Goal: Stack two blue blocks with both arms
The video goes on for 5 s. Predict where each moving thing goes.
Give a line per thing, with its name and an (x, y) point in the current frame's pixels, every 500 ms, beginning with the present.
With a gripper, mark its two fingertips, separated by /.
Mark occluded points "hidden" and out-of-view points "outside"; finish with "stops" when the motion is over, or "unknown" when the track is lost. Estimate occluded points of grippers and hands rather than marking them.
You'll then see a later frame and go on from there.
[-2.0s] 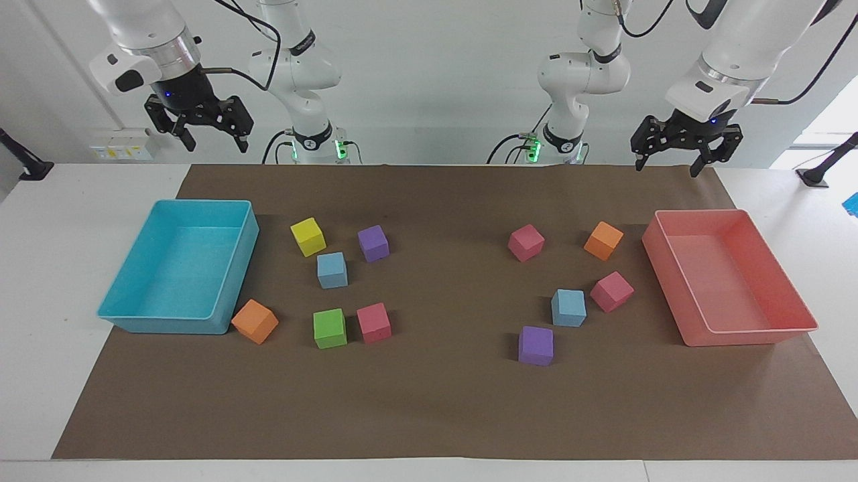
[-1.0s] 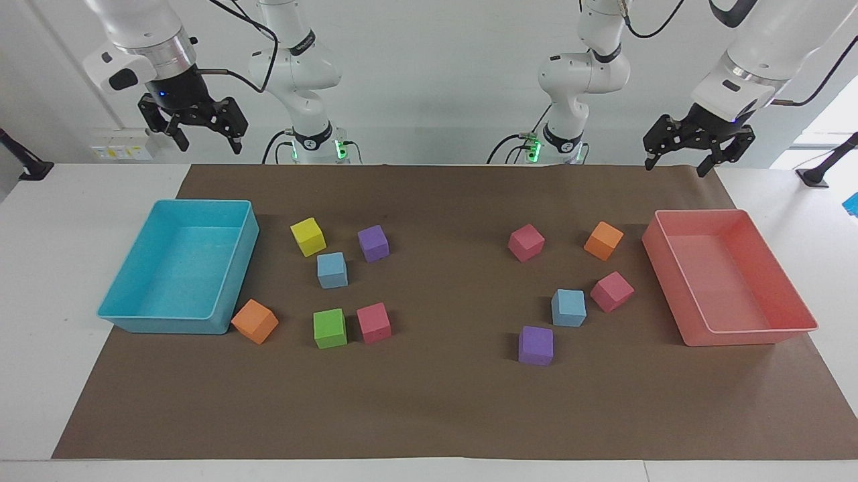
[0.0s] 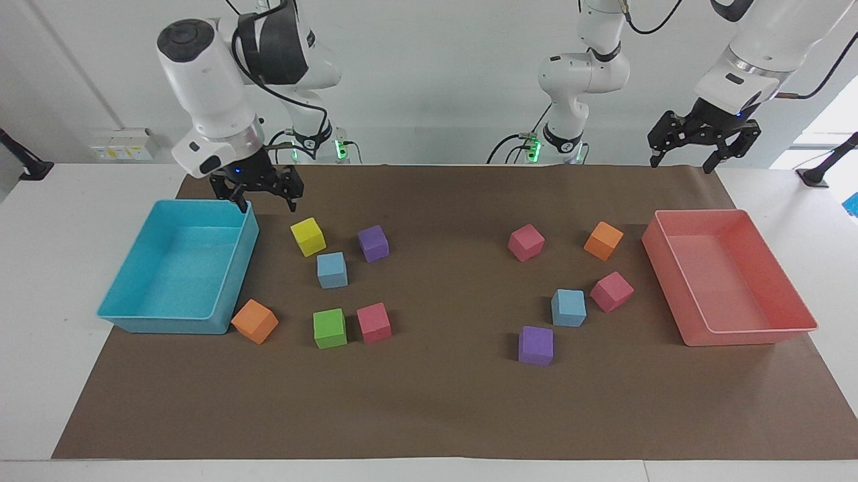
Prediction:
blue block: (331, 270) (331, 270) (331, 270) (331, 270) (331, 270) (331, 269) (323, 255) (369, 252) (430, 261) (449, 273) (447, 280)
robot's right gripper: (246, 209)/(291, 208) (297, 254)/(338, 252) (309, 271)/(346, 267) (315, 280)/(351, 276) (320, 282)/(347, 278) (321, 280)/(344, 277) (313, 264)/(338, 260) (356, 262)/(382, 259) (419, 272)/(443, 271) (436, 284)/(460, 283) (433, 291)/(457, 291)

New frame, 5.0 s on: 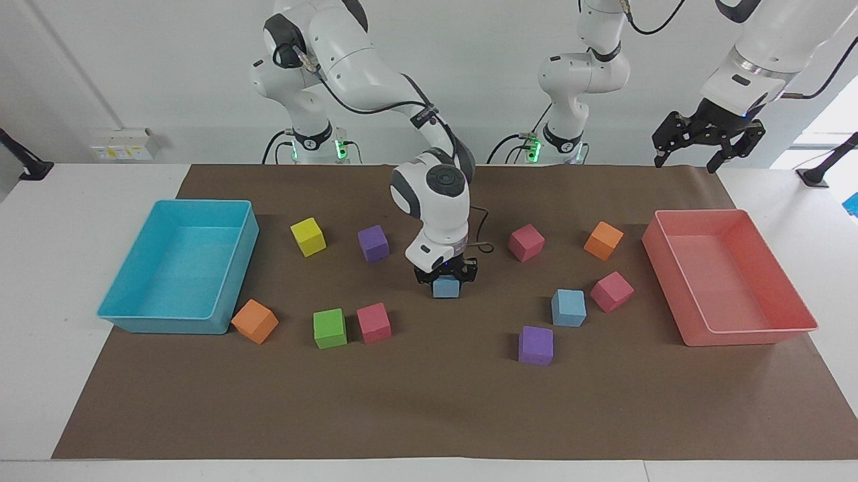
robot's left gripper: (661, 164)/(710, 168) (661, 164)/(710, 168) (661, 164)/(710, 168) (659, 164)/(709, 169) (659, 165)/(709, 169) (651, 177)/(701, 183) (623, 219)/(670, 226) (593, 257)/(636, 263) (566, 297)/(607, 300) (549, 316)/(587, 316) (545, 315)/(582, 314)
robot's right gripper: (433, 291)/(457, 291) (432, 289)/(455, 290) (432, 289)/(455, 289) (430, 288)/(458, 288) (425, 286)/(461, 284) (404, 271)/(444, 269) (363, 258)/(402, 248) (367, 283)/(395, 267) (408, 283)/(411, 281) stops

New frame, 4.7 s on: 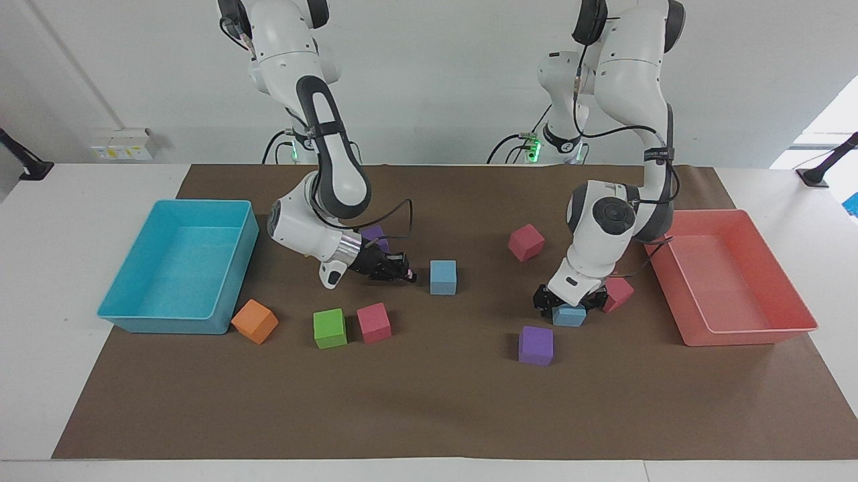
blue block: (568, 308) (567, 308) (571, 299) (530, 273) (463, 274) (451, 269) (444, 265) stops
robot's left gripper: (545, 316)/(582, 315) (551, 314)/(578, 313) (557, 304)/(579, 302) (516, 280)/(540, 278) (451, 280)/(475, 278) (436, 279)/(459, 277) (431, 273)/(454, 271) stops

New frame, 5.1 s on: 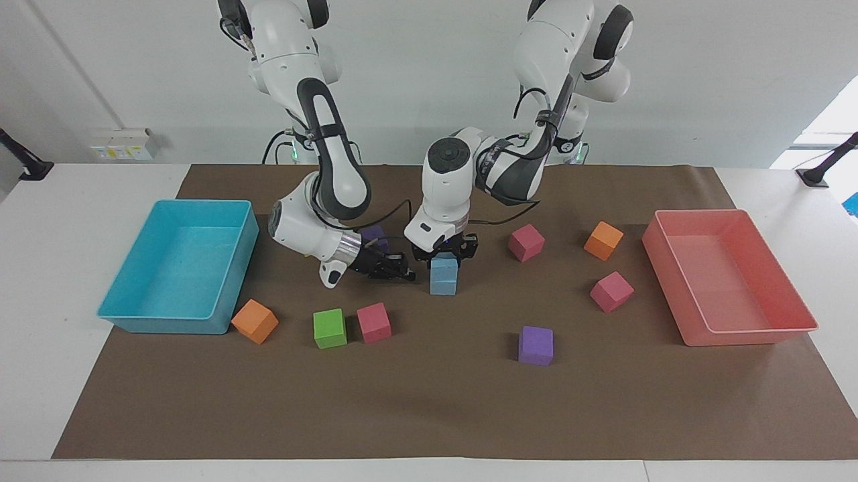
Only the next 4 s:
robot's left gripper: (429, 268)/(457, 266) (427, 268)/(460, 266) (446, 251)/(486, 247) (519, 225)/(561, 224) (577, 197)/(622, 198) (618, 189)/(666, 189) (615, 176)/(662, 179) stops
robot's right gripper: (413, 279)/(413, 279) (413, 279)/(413, 279) (413, 279)/(413, 279) (407, 278)/(407, 277) (350, 279)/(372, 270) (299, 260)/(339, 250) (242, 242)/(287, 240) (209, 184)/(256, 185) (184, 142)/(234, 144)

